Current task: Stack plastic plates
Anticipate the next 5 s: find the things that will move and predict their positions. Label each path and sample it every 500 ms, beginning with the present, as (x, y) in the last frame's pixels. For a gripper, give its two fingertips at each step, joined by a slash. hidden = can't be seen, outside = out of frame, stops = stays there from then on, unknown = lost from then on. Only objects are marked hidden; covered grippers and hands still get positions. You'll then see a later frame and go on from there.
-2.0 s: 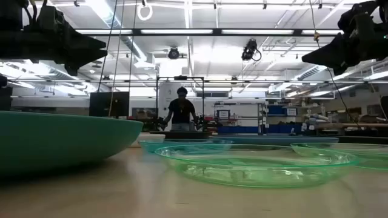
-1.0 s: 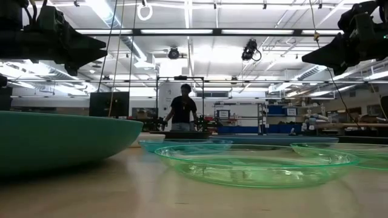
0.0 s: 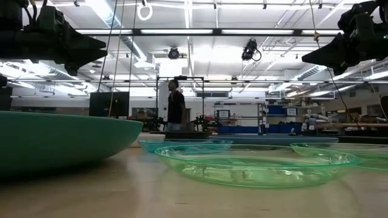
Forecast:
large opaque green plate: (48, 143) (48, 143) (48, 143) (48, 143) (48, 143) (48, 143) (48, 143) (48, 143) (48, 143) (51, 142) (61, 140)
robot's left gripper: (107, 54)/(106, 46) (107, 54)/(106, 46) (106, 41)/(104, 31) (106, 42)/(104, 31) (106, 63)/(102, 52) (97, 66)/(89, 53) (97, 80)/(90, 68) (103, 55)/(95, 42) (86, 61)/(75, 48) (94, 71)/(86, 61) (93, 75)/(85, 65)
robot's right gripper: (301, 60)/(301, 60) (301, 60)/(301, 60) (300, 44)/(300, 44) (300, 33)/(300, 33) (283, 53)/(283, 53) (257, 49)/(257, 50) (208, 38)/(208, 38) (156, 28)/(156, 29) (114, 38)/(115, 39) (128, 108)/(134, 112) (127, 130)/(134, 133)

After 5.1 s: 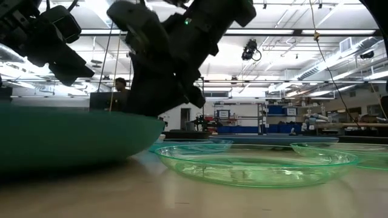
large opaque green plate: (63, 140) (63, 142) (67, 142) (72, 136) (75, 125) (109, 117) (170, 101) (223, 108) (255, 118) (267, 126) (273, 131)
clear green plate: (256, 165) (256, 165) (258, 165) (275, 166) (301, 166) (307, 166) stops
clear green plate: (354, 156) (354, 156) (354, 156) (359, 155) (366, 155) stops
robot's right gripper: (125, 120)/(132, 124) (146, 114)/(154, 117) (152, 129)/(160, 132) (150, 133)/(153, 134) (135, 118)/(136, 118) (165, 91)/(166, 91) (213, 81)/(213, 81) (251, 98)/(252, 98) (276, 109)/(276, 110) (292, 121)/(293, 121) (295, 125)/(300, 127)

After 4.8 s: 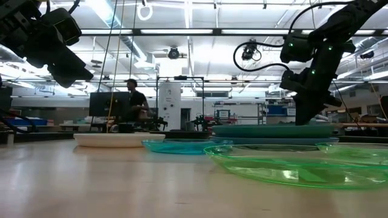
black plate: (180, 136) (180, 136) (180, 136) (180, 136) (180, 136) (180, 136) (188, 132) (209, 123) (230, 115) (248, 112) (264, 117)
robot's left gripper: (92, 77)/(85, 67) (94, 77)/(87, 68) (98, 78)/(93, 70) (101, 77)/(97, 69) (91, 86)/(86, 77) (91, 86)/(86, 77) (91, 86)/(86, 77) (91, 85)/(86, 77) (91, 86)/(86, 77) (89, 88)/(84, 81) (88, 91)/(83, 83)
robot's right gripper: (296, 126)/(299, 126) (282, 112)/(288, 114) (257, 102)/(263, 105) (210, 97)/(214, 99) (173, 107)/(177, 106) (173, 133)/(176, 130) (184, 141)/(184, 139) (183, 118)/(184, 117) (215, 110)/(215, 109) (231, 110)/(232, 109) (251, 123)/(251, 122)

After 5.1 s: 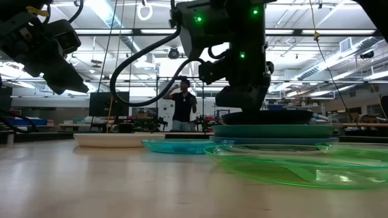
black plate: (267, 118) (266, 126) hidden hidden hidden hidden hidden hidden hidden hidden hidden
robot's left gripper: (88, 91)/(83, 83) (87, 92)/(82, 85) (87, 92)/(82, 84) (87, 91)/(82, 83) (92, 81)/(87, 70) (96, 73)/(91, 61) (97, 71)/(92, 59) (98, 1)/outside outside (112, 38)/(109, 26) (114, 47)/(112, 36)
robot's right gripper: (252, 124)/(253, 123) (257, 133)/(258, 130) (239, 117)/(241, 113) (131, 94)/(132, 92) (139, 114)/(140, 111) (161, 127)/(158, 123) (163, 128)/(159, 124) (166, 136)/(162, 132) (159, 135)/(154, 130) (157, 135)/(153, 130) (147, 143)/(143, 138)

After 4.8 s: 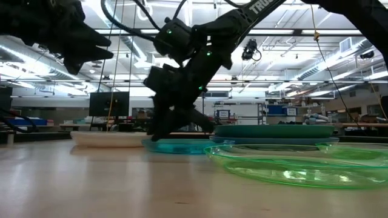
cream plate: (115, 139) (125, 133) (135, 128) (151, 120) (191, 105) (227, 102) (252, 110) (264, 115) (273, 124) hidden hidden
robot's left gripper: (113, 55)/(111, 44) (121, 27)/(118, 14) (125, 11)/outside (125, 12)/outside (125, 12)/outside (125, 12)/outside (124, 12)/outside (124, 12)/outside (124, 12)/outside (124, 13)/outside (116, 40)/(112, 28)
robot's right gripper: (152, 141)/(147, 136) (145, 141)/(142, 137) (145, 143)/(144, 142) (154, 130)/(154, 130) (173, 102)/(173, 102) (223, 111)/(223, 110) (244, 124)/(244, 124) (256, 116)/(256, 116) (255, 132)/(257, 130) (255, 127)/(256, 125) (240, 108)/(242, 106)

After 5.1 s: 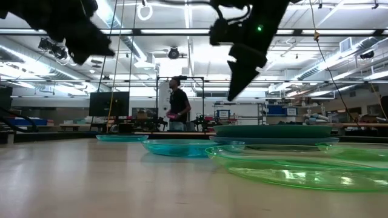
clear blue plate: (122, 138) (122, 138) (122, 138) (122, 138) (122, 138) (122, 136) (131, 124) (159, 104) (198, 103) (238, 111) (254, 122)
robot's left gripper: (115, 56)/(111, 45) (113, 110)/(115, 109) (118, 125)/(119, 130) (117, 133)/(115, 139) (115, 138)/(114, 141) (115, 139)/(115, 139) (119, 122)/(118, 122) (148, 100)/(148, 100) (186, 101)/(186, 101) (229, 105)/(229, 105) (237, 126)/(236, 126)
robot's right gripper: (230, 101)/(231, 98) (201, 85)/(203, 85) (199, 75)/(202, 76) (195, 71)/(199, 73) (186, 86)/(190, 87) (189, 96)/(193, 95) (194, 99)/(192, 91) (207, 83)/(206, 77) (248, 57)/(247, 56) (269, 19)/(268, 23) (267, 18)/(267, 23)

